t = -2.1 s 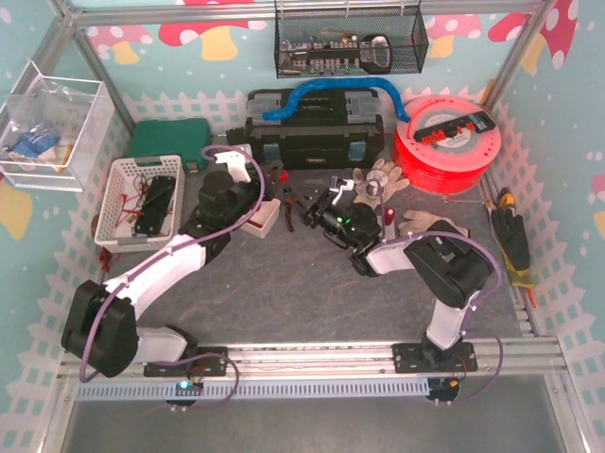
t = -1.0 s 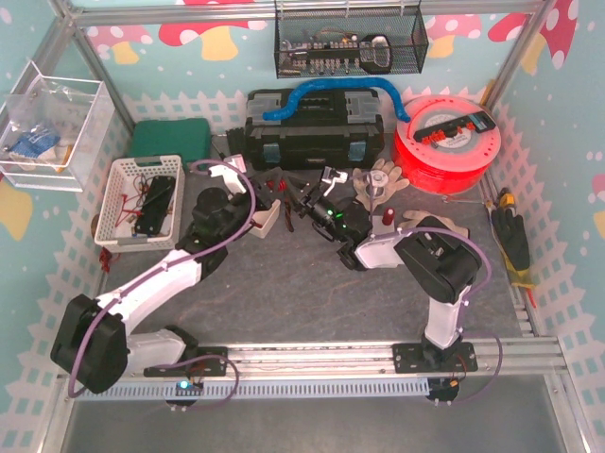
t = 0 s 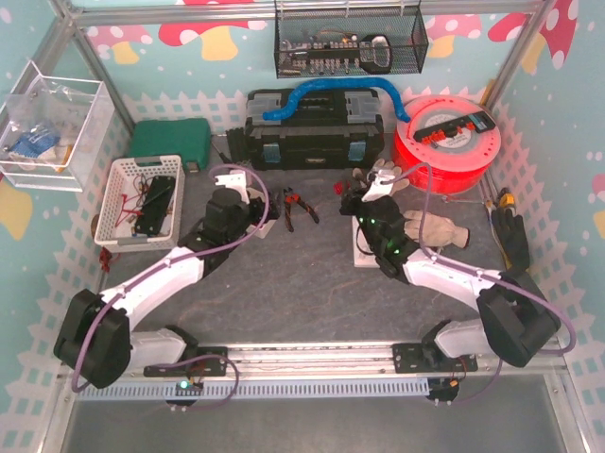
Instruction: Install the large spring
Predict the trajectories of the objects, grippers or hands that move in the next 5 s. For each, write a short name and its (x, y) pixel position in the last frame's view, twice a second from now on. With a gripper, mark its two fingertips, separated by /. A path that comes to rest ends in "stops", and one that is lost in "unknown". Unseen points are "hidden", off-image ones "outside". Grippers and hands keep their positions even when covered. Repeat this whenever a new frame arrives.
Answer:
large red spring: (339, 189) hidden hidden hidden (358, 210) stops
robot's left gripper: (251, 193)/(281, 190) (256, 197)/(286, 195) (257, 197)/(286, 195) (254, 197)/(283, 195) (232, 198)/(259, 185) (236, 191)/(248, 179) (245, 205)/(253, 196) stops
robot's right gripper: (346, 175)/(356, 176) (364, 188)/(375, 188) (362, 197)/(372, 196) (358, 193)/(369, 192) (347, 181)/(374, 179) (349, 186)/(384, 179) (357, 191)/(392, 185) stops

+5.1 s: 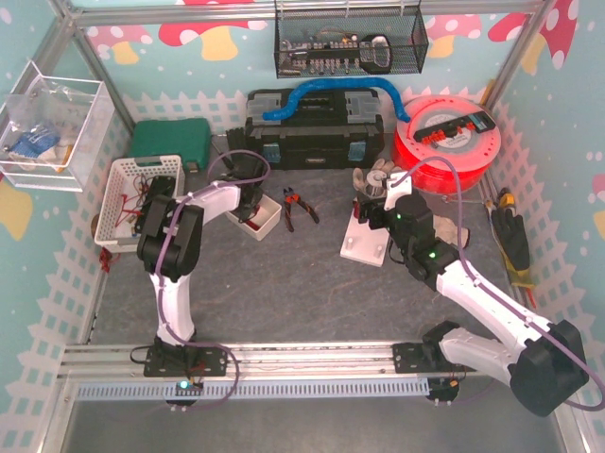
large red spring: (251, 207) (263, 201) (277, 195) (296, 202) (311, 214) (318, 215) (323, 217) (335, 216) hidden hidden hidden
robot's left gripper: (244, 207)/(250, 200) (243, 202)/(248, 195) (258, 167)/(266, 163) (305, 203)/(312, 210) (319, 209)/(325, 218) (320, 211)/(325, 221) (320, 213)/(326, 222) (315, 205)/(328, 225) (282, 189)/(311, 204) (261, 196)/(291, 201) (262, 196)/(291, 201)
robot's right gripper: (359, 192)/(394, 187) (358, 193)/(393, 187) (345, 195)/(377, 187) (327, 190)/(350, 182) (312, 209)/(327, 201) (310, 213)/(322, 206) (313, 218)/(323, 212) (317, 214)/(324, 211) (356, 220)/(366, 217) (373, 242)/(383, 240) (376, 245)/(386, 244)

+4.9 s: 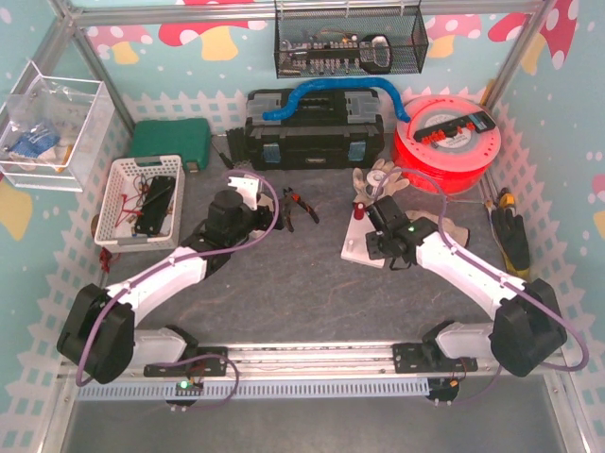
large red spring: hidden hidden hidden (251, 225) (251, 225) (251, 225) (251, 225) (251, 225) (251, 224) (257, 220) (255, 212)
robot's left gripper: (262, 196)/(291, 201) (254, 197)/(283, 197) (232, 204)/(260, 197) (227, 194)/(251, 188) (226, 189)/(238, 180) (232, 199)/(240, 191) (260, 211)/(266, 204) (251, 212)/(260, 202) (249, 221)/(258, 212) (250, 226)/(257, 218) (250, 219)/(255, 213)
robot's right gripper: (376, 244)/(385, 242) (372, 248)/(385, 246) (360, 221)/(387, 216) (356, 207)/(391, 202) (360, 198)/(397, 194) (369, 212)/(406, 208) (369, 210)/(406, 204) stops

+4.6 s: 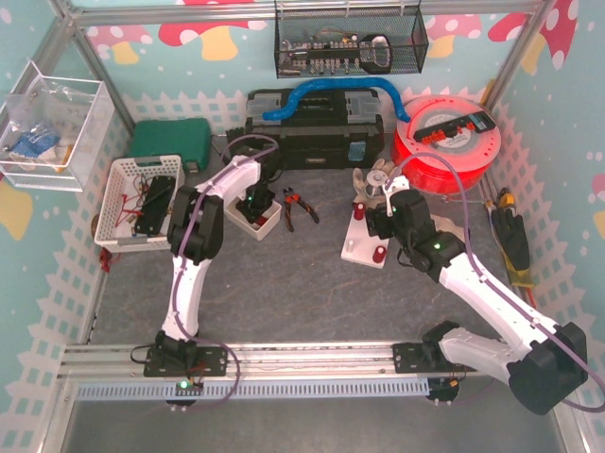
large red spring: (258, 219) (254, 210) (254, 181) (289, 172) (305, 166) (309, 166) (309, 168) (310, 170) (310, 173) (319, 188) (340, 216)
robot's left gripper: (251, 222)/(257, 216) (248, 216)/(253, 211) (241, 178)/(247, 171) (285, 173)/(289, 164) (302, 169)/(306, 159) (306, 170)/(310, 160) (307, 169)/(312, 160) (308, 176)/(313, 167) (308, 177)/(313, 167) (270, 190)/(289, 161) (233, 165)/(265, 150)
robot's right gripper: (370, 209)/(405, 200) (368, 208)/(403, 199) (350, 196)/(382, 187) (320, 180)/(341, 168) (306, 184)/(323, 168) (306, 183)/(319, 170) (306, 182)/(323, 167) (310, 180)/(323, 168) (311, 179)/(319, 172) (316, 189)/(324, 182) (342, 219)/(351, 214)

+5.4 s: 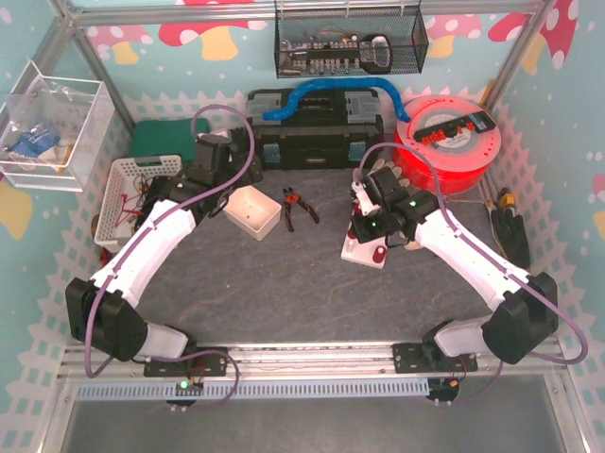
large red spring: (353, 232) (353, 237) (352, 241) (350, 246) stops
robot's left gripper: (224, 169)/(258, 160) (223, 169)/(257, 161) (221, 169)/(255, 161) (217, 170)/(252, 162) (215, 174)/(250, 167) (223, 191)/(257, 195) (193, 204)/(229, 209) (186, 204)/(219, 205) (188, 201)/(219, 205) (193, 203)/(225, 206) (183, 201)/(217, 200)
robot's right gripper: (353, 230)/(362, 227) (355, 239)/(364, 237) (352, 238)/(362, 236) (344, 238)/(358, 235) (342, 206)/(374, 202) (370, 186)/(408, 188) (385, 195)/(426, 190) (413, 208)/(452, 209) (422, 213)/(460, 215) (410, 212)/(446, 211) (417, 203)/(453, 205)

